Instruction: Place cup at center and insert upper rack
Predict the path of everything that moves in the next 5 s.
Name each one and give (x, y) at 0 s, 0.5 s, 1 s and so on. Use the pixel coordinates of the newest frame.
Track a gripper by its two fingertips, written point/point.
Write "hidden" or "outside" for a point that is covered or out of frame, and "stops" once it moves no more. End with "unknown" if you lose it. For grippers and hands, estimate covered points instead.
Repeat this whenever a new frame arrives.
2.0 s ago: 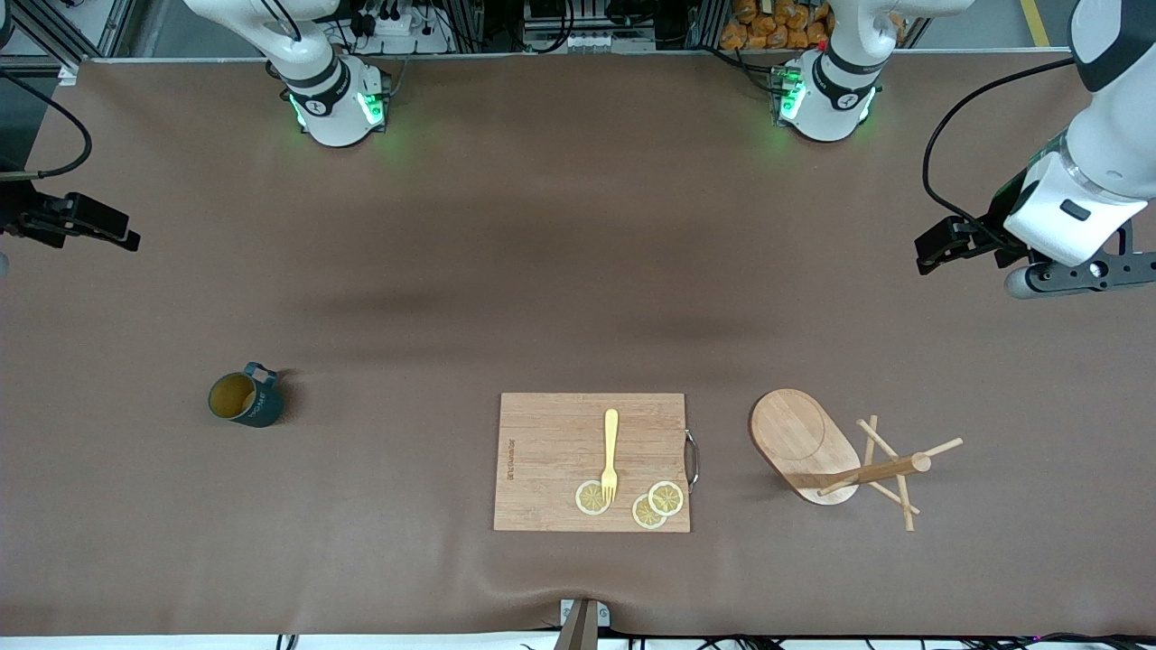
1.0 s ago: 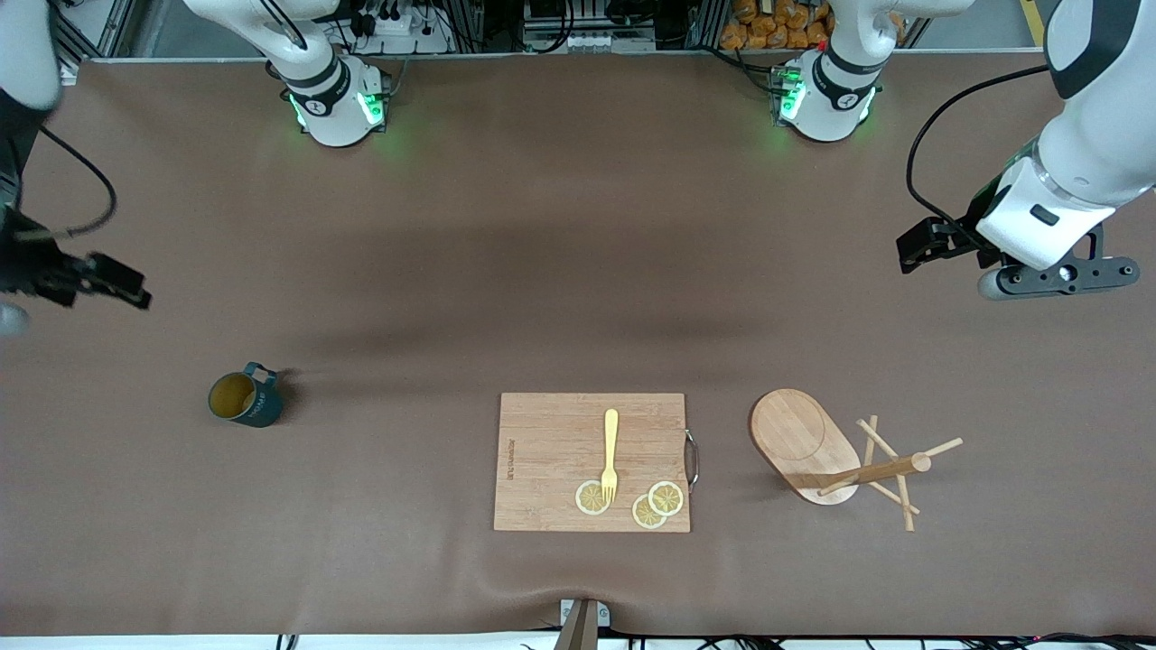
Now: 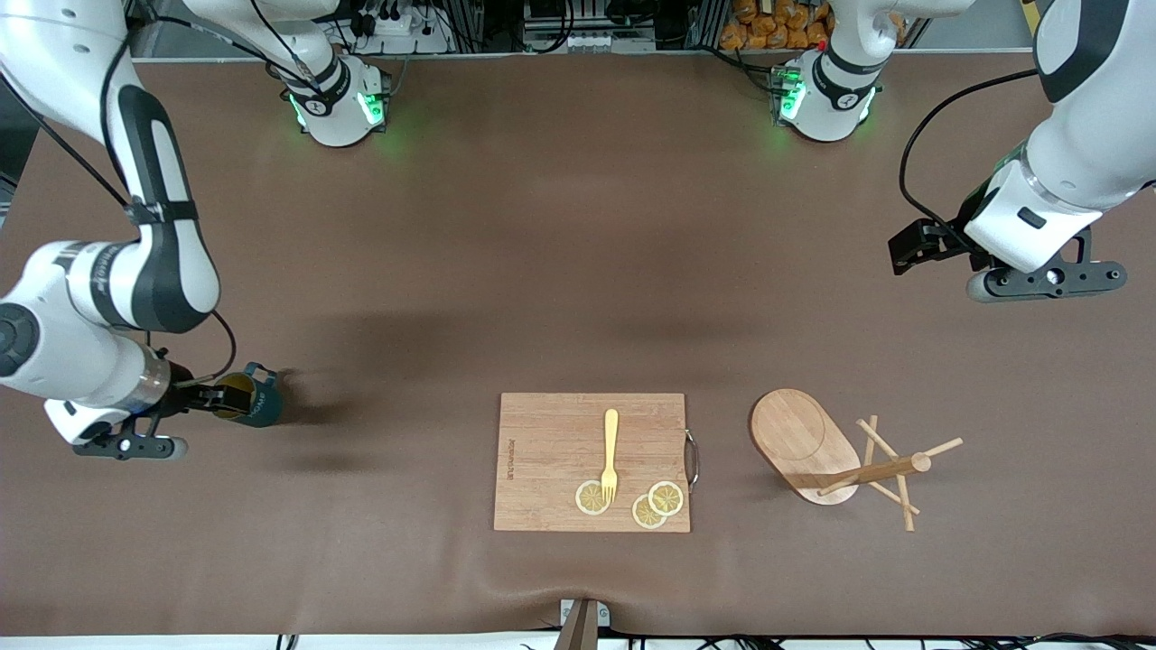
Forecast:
dark teal mug: (246, 395) (246, 395) (246, 395) (246, 395) (250, 398) (266, 412) hidden hidden hidden (551, 303) (572, 276)
robot's right gripper: (186, 407)/(242, 409) (216, 406)/(268, 408) (226, 403)/(276, 405) (241, 392)/(275, 394) (258, 394)/(261, 394) (282, 406)/(285, 405) (360, 389)/(363, 388) (448, 357)/(450, 355) (511, 319)/(513, 318) (553, 284)/(555, 283) (589, 244)/(590, 242)

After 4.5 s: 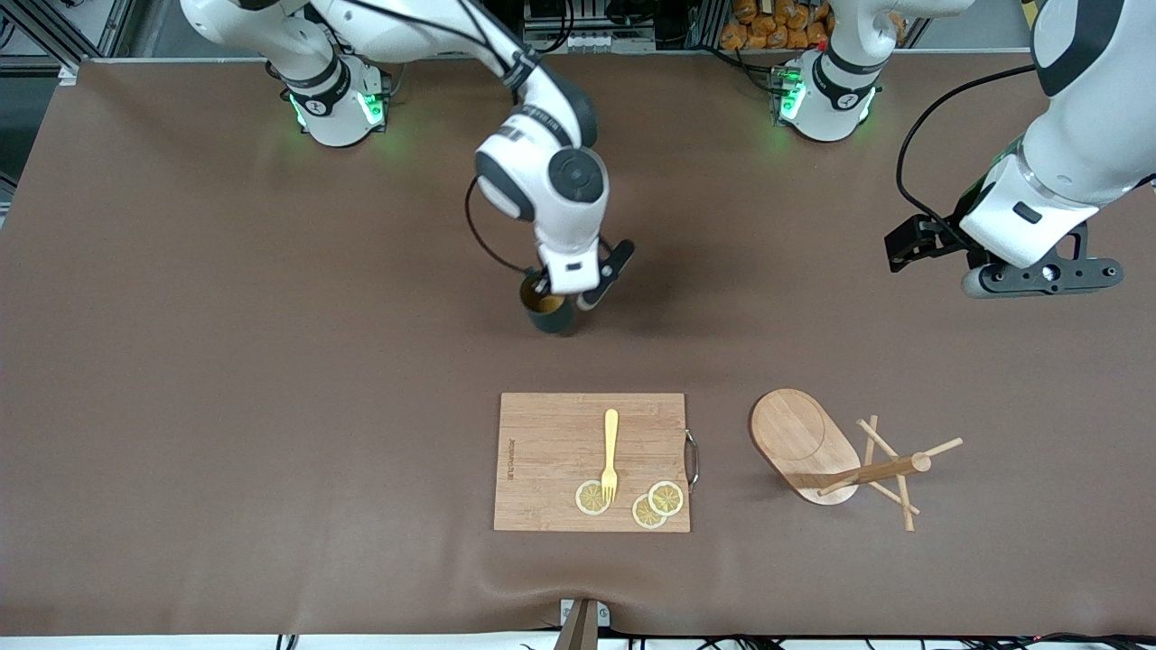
dark teal mug: (551, 303) (572, 275) (593, 247) (615, 218) stops
robot's right gripper: (555, 283)/(556, 281) (589, 243)/(590, 241) (610, 211)/(611, 209) (618, 194)/(618, 193) (615, 197)/(616, 195) (616, 197)/(617, 195) (618, 201)/(620, 194) (629, 205)/(632, 188) (628, 219)/(636, 193) (546, 268)/(580, 229) (350, 271)/(416, 249)

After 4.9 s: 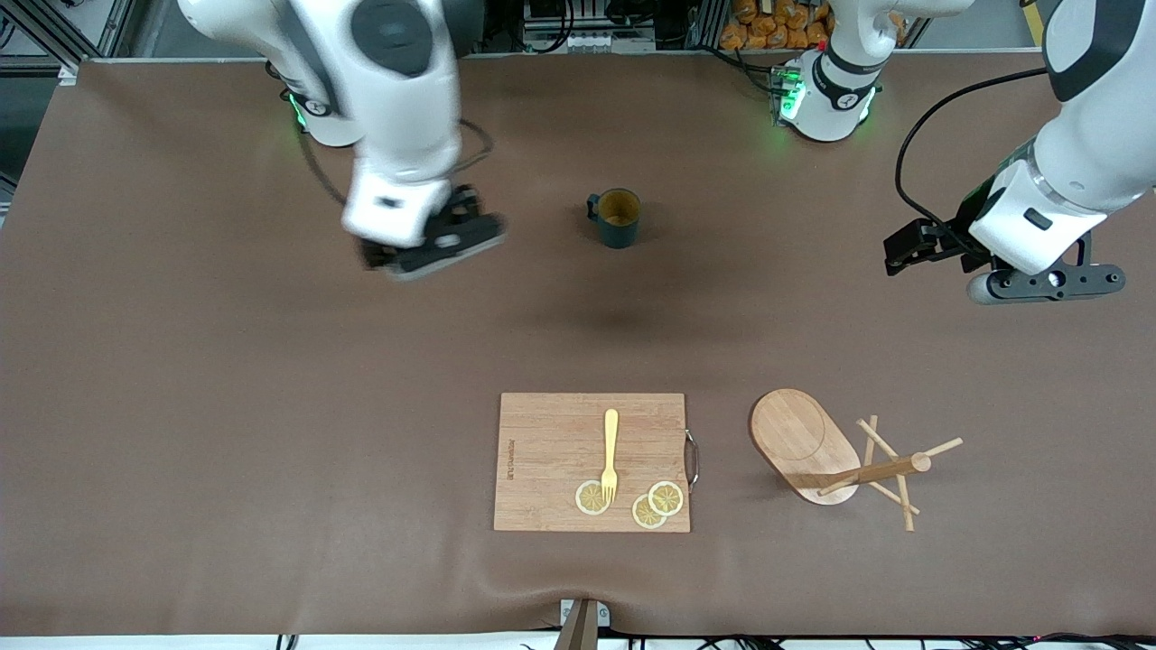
robot's left gripper: (890, 269)/(960, 266) (875, 268)/(943, 259) (781, 244)/(844, 224) (693, 207)/(748, 174) (603, 195)/(648, 156) (552, 183)/(592, 146) (547, 197)/(578, 158) (562, 203)/(587, 163) (573, 214)/(591, 174) (581, 221)/(596, 181) (590, 216)/(599, 191)
robot's right gripper: (398, 270)/(459, 244) (191, 287)/(267, 280) (97, 302)/(171, 303) (57, 304)/(120, 302) (48, 307)/(116, 305) (46, 313)/(117, 311) (43, 314)/(117, 310) (50, 315)/(124, 310) (45, 315)/(120, 310) (67, 318)/(143, 310) (66, 321)/(142, 313)

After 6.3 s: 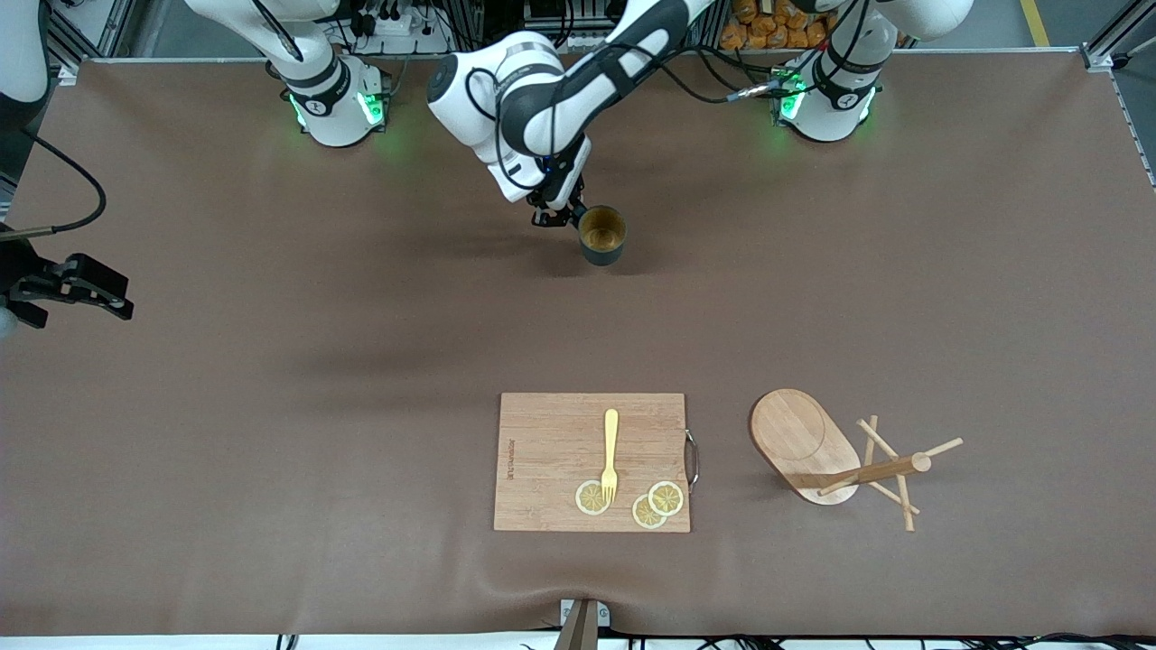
dark teal mug: (601, 235) (592, 264) (616, 294) (650, 327) (693, 351) (759, 359) (784, 370) (809, 381) (831, 393) (843, 406) (852, 418)
robot's left gripper: (579, 220)/(584, 211) (565, 244)/(569, 235) (589, 270)/(593, 259) (633, 305)/(638, 292) (684, 327)/(689, 316) (770, 329)/(775, 319) (828, 336)/(832, 327) (846, 349)/(849, 341) (850, 365)/(851, 356) (859, 377)/(860, 369) (873, 391)/(871, 382)
robot's right gripper: (47, 321)/(127, 313) (34, 317)/(114, 312) (33, 297)/(108, 295) (46, 292)/(117, 291) (49, 295)/(117, 294) (42, 303)/(112, 303) (38, 307)/(109, 307) (39, 308)/(110, 308) (41, 308)/(112, 308) (42, 311)/(113, 310) (49, 304)/(119, 304)

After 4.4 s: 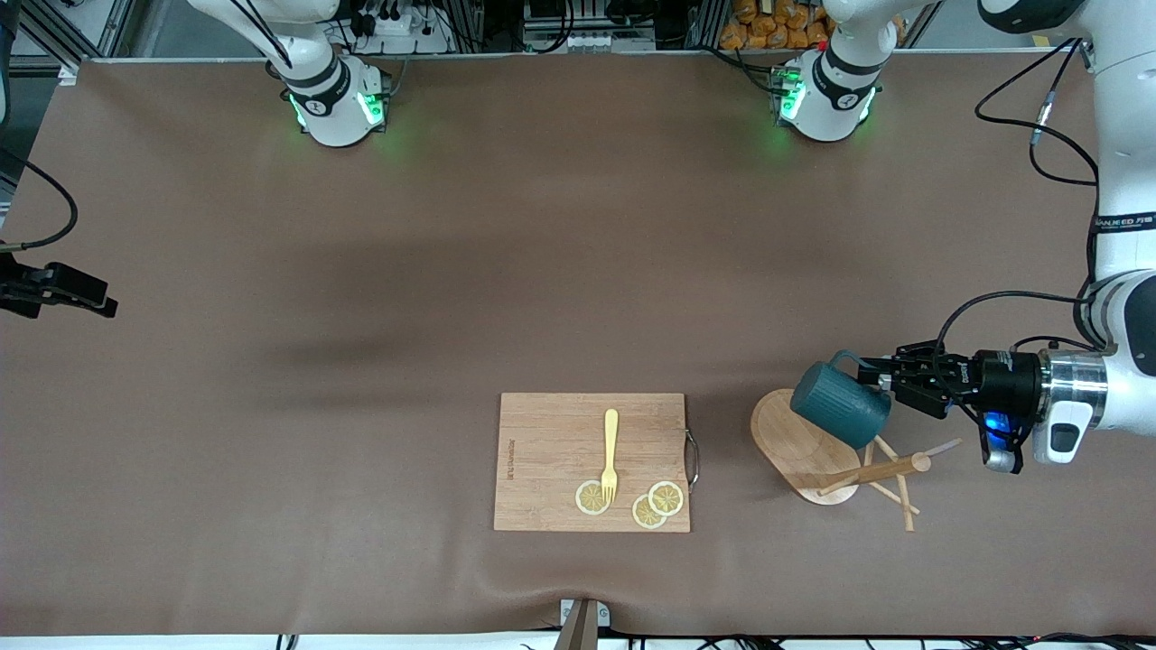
dark teal mug: (840, 403) (850, 416) (855, 423) (860, 428) stops
robot's left gripper: (859, 374)/(859, 366) (868, 387)/(867, 378) (877, 395)/(875, 386) (883, 401)/(881, 392) (882, 403)/(879, 393) (882, 406)/(878, 396) (895, 420)/(883, 390) (921, 426)/(899, 382) (925, 387)/(916, 353) (872, 322)/(912, 306) (889, 247)/(958, 244)
robot's right gripper: (40, 311)/(111, 310) (47, 306)/(118, 306) (45, 303)/(116, 302) (46, 303)/(117, 302) (49, 303)/(120, 302) (50, 303)/(121, 302) (52, 304)/(123, 302) (53, 304)/(124, 302) (52, 304)/(123, 303) (57, 305)/(129, 302) (66, 301)/(137, 303)

